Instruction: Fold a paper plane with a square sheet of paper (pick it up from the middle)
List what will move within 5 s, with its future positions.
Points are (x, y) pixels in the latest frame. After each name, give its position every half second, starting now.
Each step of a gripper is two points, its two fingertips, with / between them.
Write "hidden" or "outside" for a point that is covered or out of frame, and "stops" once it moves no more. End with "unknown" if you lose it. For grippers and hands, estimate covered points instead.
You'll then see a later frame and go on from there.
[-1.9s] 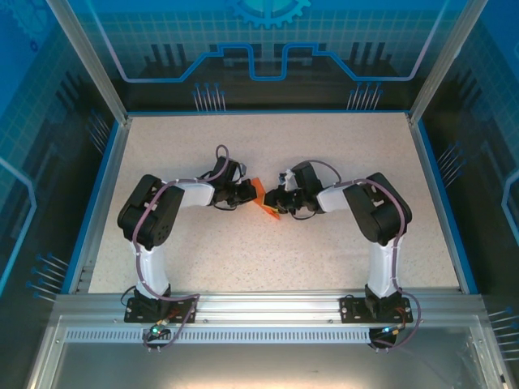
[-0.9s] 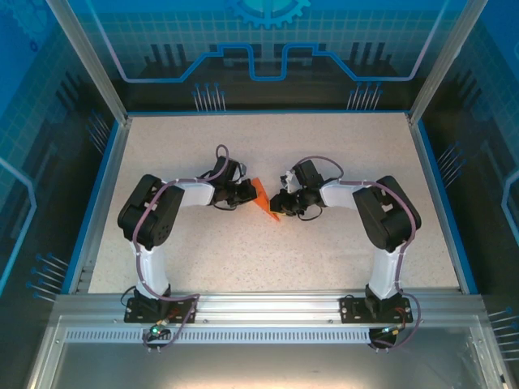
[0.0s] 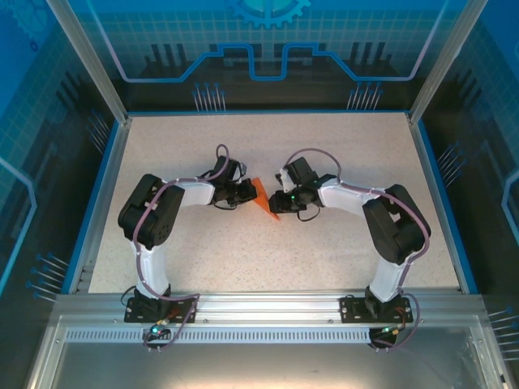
robot's left gripper: (254, 197)/(255, 196) (254, 197)/(255, 196) (253, 196)/(256, 195) (252, 191)/(259, 188) (257, 191)/(263, 189) (258, 198)/(263, 196) stops
robot's right gripper: (271, 209)/(277, 208) (267, 212)/(271, 212) (266, 214)/(267, 214) (268, 212)/(268, 212) (269, 211)/(269, 211) (269, 211)/(269, 211) (269, 211)/(269, 211) (269, 211)/(269, 211) (268, 211)/(270, 212) (271, 214)/(271, 214) (272, 217)/(274, 217)

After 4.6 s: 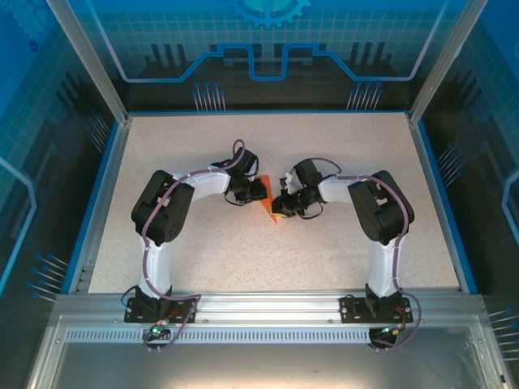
robot's right gripper: (271, 214)/(272, 214) (273, 217)/(273, 217) (277, 206)/(282, 207) (268, 210)/(274, 210) (270, 214)/(273, 213) (272, 213)/(273, 213) (274, 212)/(274, 212) (274, 212)/(274, 212) (274, 212)/(274, 212) (274, 210)/(275, 211) (282, 205)/(284, 206)

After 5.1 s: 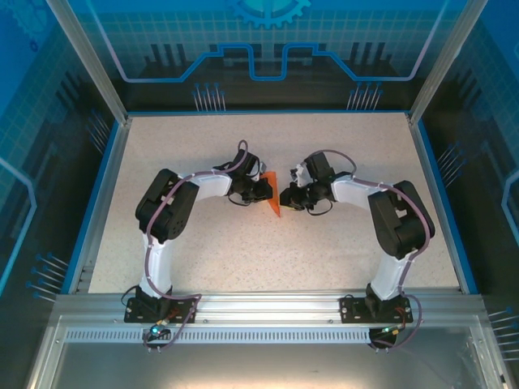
orange paper plane: (270, 189) (270, 190) (271, 190) (272, 190) (272, 191) (273, 196) (274, 200) stops
robot's right gripper: (279, 204)/(281, 205) (272, 210)/(273, 211) (273, 215)/(274, 216) (281, 225)/(282, 225) (273, 208)/(274, 209) (275, 215)/(276, 216) (278, 227)/(279, 227) stops

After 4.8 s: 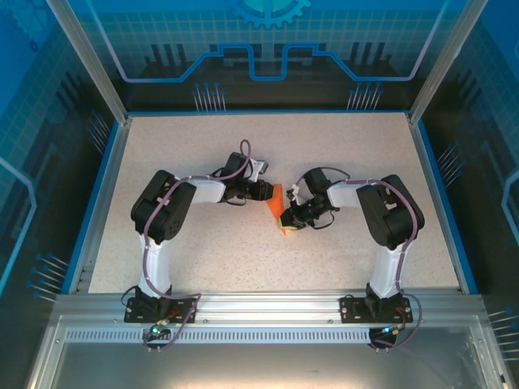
robot's left gripper: (267, 192)/(272, 193) (259, 181)/(264, 181) (247, 167)/(258, 165) (248, 189)/(264, 185) (260, 204)/(275, 201) (263, 201)/(264, 201) (273, 186)/(274, 186) (271, 195)/(272, 195) (267, 199)/(268, 198) stops
robot's right gripper: (280, 228)/(281, 228) (281, 229)/(282, 229) (283, 219)/(286, 220) (297, 192)/(314, 195) (302, 193)/(322, 198) (302, 193)/(322, 198) (303, 194)/(321, 199) (299, 194)/(314, 198) (279, 204)/(294, 205) (273, 207)/(287, 208) (274, 209)/(285, 209)

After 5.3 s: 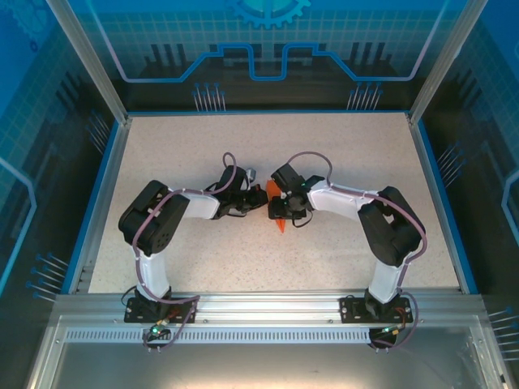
orange paper plane: (278, 202) (278, 202) (280, 201) (287, 198) (289, 196) (290, 195) (298, 179) (304, 171) (308, 167) stops
robot's left gripper: (267, 200)/(268, 199) (267, 200)/(268, 200) (267, 200)/(267, 200) (247, 186)/(255, 182) (240, 192)/(249, 187) (240, 192)/(249, 187) (232, 195)/(245, 189) (210, 200)/(233, 189) (206, 201)/(230, 191) (189, 196)/(215, 186) (152, 194)/(179, 183)
robot's right gripper: (274, 215)/(285, 215) (275, 214)/(284, 214) (275, 211)/(280, 211) (292, 204)/(292, 204) (293, 206)/(296, 205) (293, 208)/(295, 208) (302, 186)/(303, 186) (309, 177)/(311, 177) (307, 177)/(313, 177) (319, 148)/(343, 152) (365, 182)/(394, 192)

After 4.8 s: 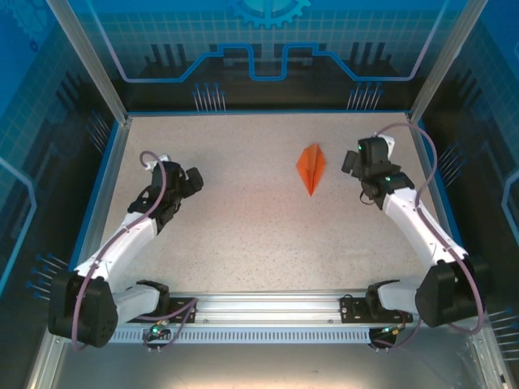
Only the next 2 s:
robot's left gripper: (166, 187)/(192, 175) (149, 196)/(177, 188) (162, 185)/(189, 182) (166, 185)/(192, 183) (170, 181)/(196, 180)
robot's right gripper: (354, 160)/(384, 169) (359, 190)/(388, 196) (346, 182)/(374, 183) (341, 183)/(368, 182) (341, 183)/(368, 181)

